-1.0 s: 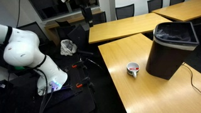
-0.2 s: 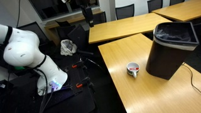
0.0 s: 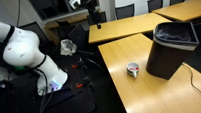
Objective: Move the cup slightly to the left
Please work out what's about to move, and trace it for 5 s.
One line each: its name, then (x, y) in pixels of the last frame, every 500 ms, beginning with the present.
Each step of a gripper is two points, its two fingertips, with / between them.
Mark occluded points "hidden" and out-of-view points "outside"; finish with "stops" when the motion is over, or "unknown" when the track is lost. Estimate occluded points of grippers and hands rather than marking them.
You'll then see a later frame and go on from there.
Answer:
white patterned mug: (133, 69) (133, 69) (133, 69) (133, 69) (133, 69) (133, 69) (133, 69) (132, 67) (131, 64) (128, 60) (127, 58)
gripper: (100, 28)/(95, 24) (119, 43)/(115, 38) (127, 53)/(123, 48) (129, 54)/(125, 49) (129, 62)/(125, 57) (131, 65)/(127, 60) (131, 65)/(130, 64) (131, 65)/(130, 64) (127, 58)/(126, 58) (123, 55)/(123, 55) (124, 55)/(123, 55)

